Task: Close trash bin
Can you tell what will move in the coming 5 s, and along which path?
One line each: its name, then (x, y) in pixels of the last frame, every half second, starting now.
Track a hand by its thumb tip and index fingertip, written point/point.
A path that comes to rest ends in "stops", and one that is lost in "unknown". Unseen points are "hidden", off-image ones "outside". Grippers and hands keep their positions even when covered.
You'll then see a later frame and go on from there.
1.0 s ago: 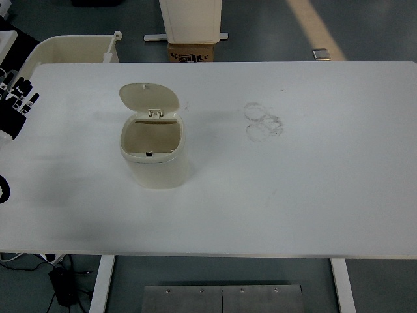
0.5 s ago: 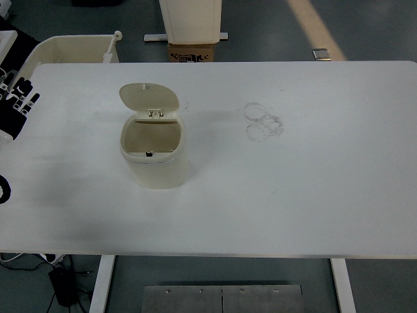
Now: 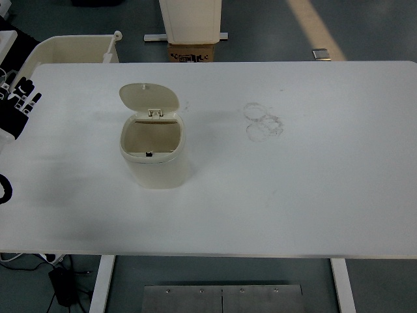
cream trash bin lid: (149, 98) (149, 98) (149, 98) (149, 98) (149, 98) (149, 98) (150, 100) (149, 107) (150, 121) (150, 129) (151, 133)
black and white robot hand: (40, 94)/(33, 85) (40, 92)/(34, 84) (45, 90)/(39, 81) (68, 50)/(64, 38) (121, 40)/(111, 31) (154, 72)/(139, 55) (163, 116)/(151, 87) (167, 131)/(159, 99) (159, 152)/(152, 126) (157, 165)/(149, 141) (157, 171)/(149, 148)

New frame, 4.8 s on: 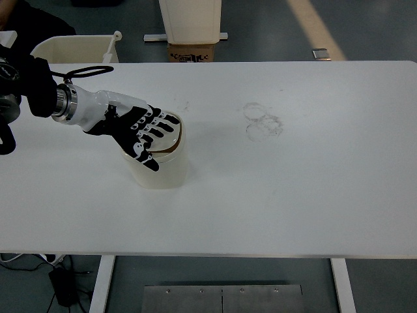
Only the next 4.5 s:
black and white robot hand: (157, 170)/(149, 147) (157, 173)/(150, 150) (155, 175)/(150, 153) (153, 174)/(149, 153) (156, 151)/(152, 129) (163, 123)/(158, 95) outside outside outside (23, 78)/(16, 69)

